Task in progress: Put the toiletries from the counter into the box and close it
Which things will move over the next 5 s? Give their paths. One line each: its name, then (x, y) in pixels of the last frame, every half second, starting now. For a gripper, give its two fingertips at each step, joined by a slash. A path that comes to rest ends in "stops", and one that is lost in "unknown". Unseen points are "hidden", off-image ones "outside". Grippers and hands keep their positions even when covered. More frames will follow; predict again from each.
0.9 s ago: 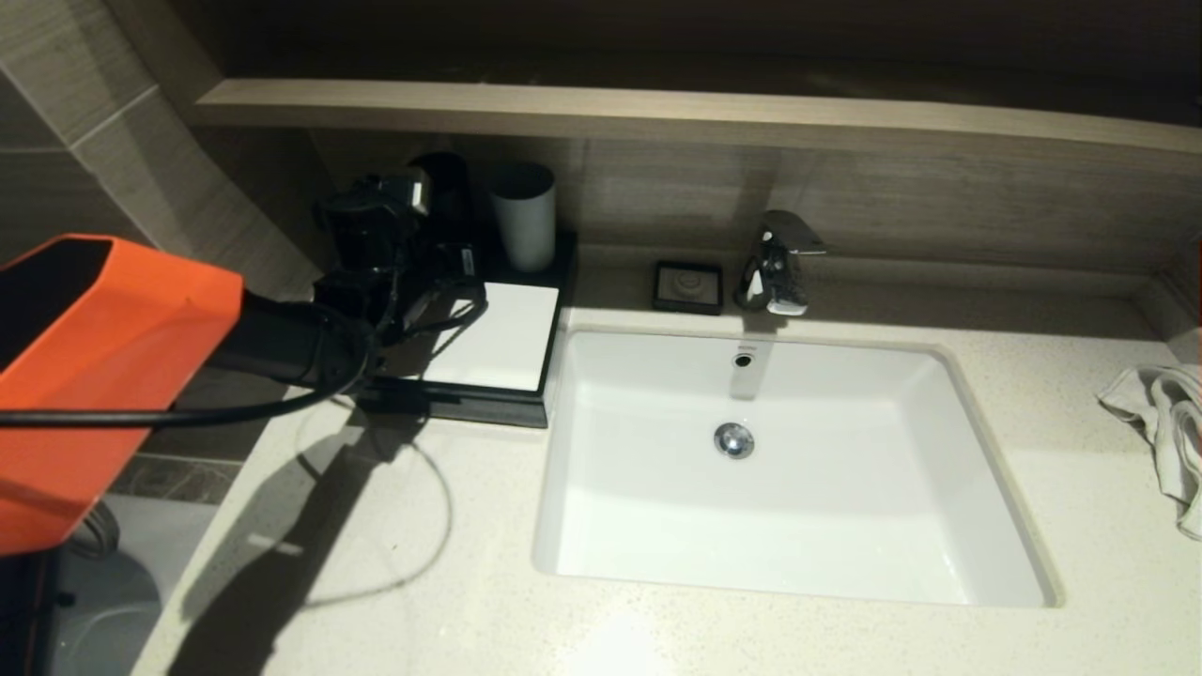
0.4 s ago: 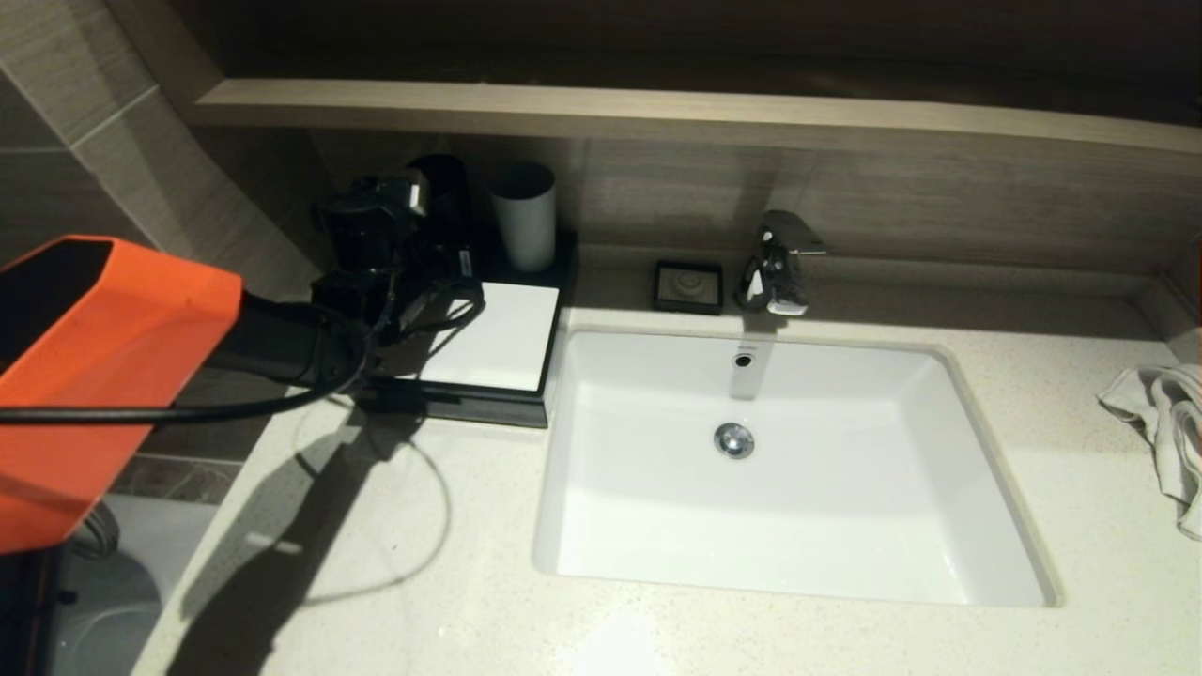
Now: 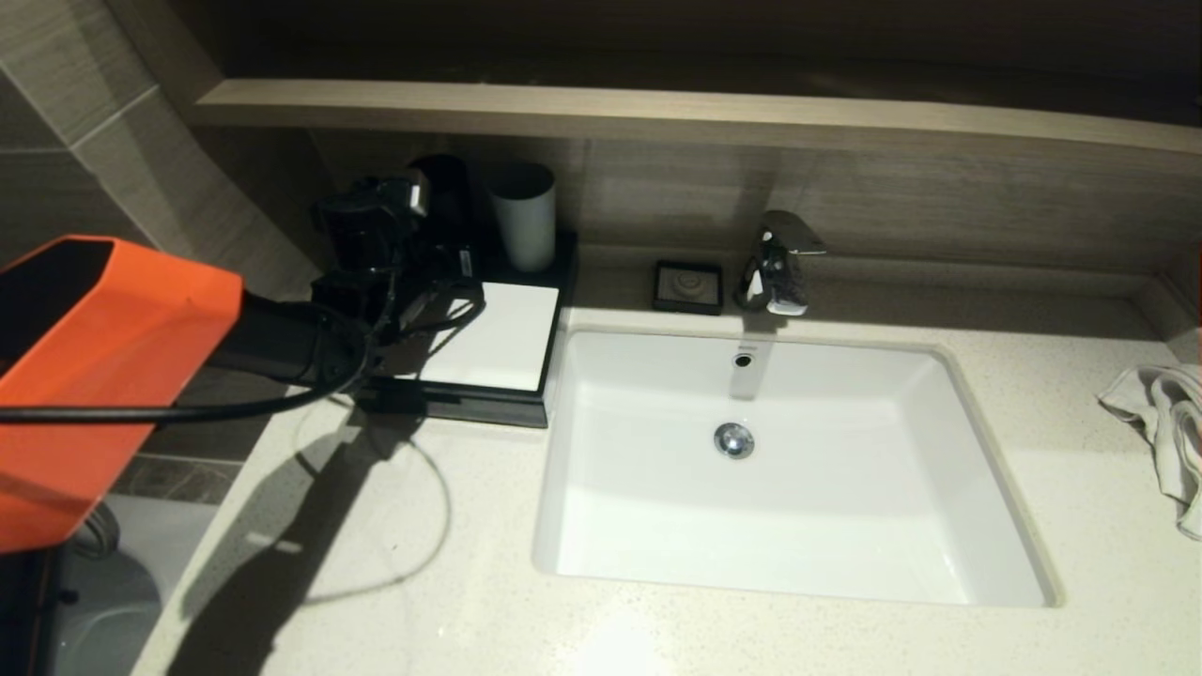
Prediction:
robot's left gripper: (433, 234)/(478, 236) (433, 232)/(478, 234) (423, 225)/(487, 228) (412, 226)/(486, 229) (393, 253)/(474, 256) (393, 249)/(440, 250) (393, 248)/(395, 248) (352, 309)/(354, 309) (265, 376)/(268, 376) (135, 480)/(139, 480) (17, 584)/(21, 584)

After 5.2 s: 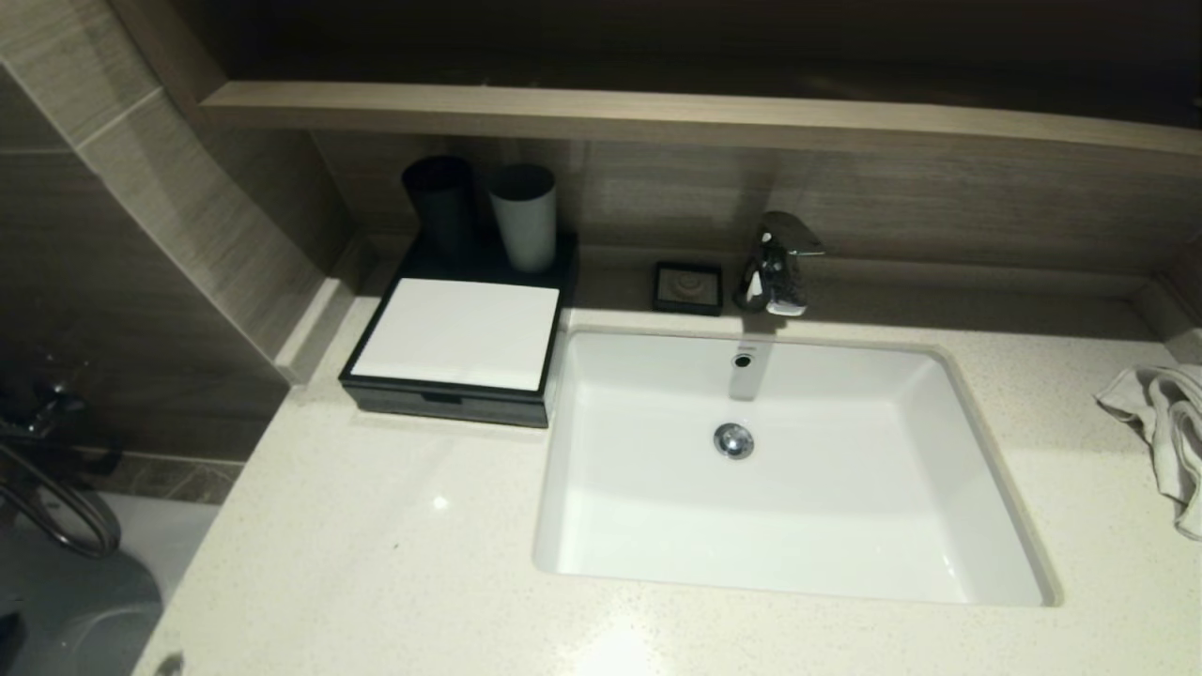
robot's left gripper: (4, 621)/(9, 621) outside outside outside outside outside stops

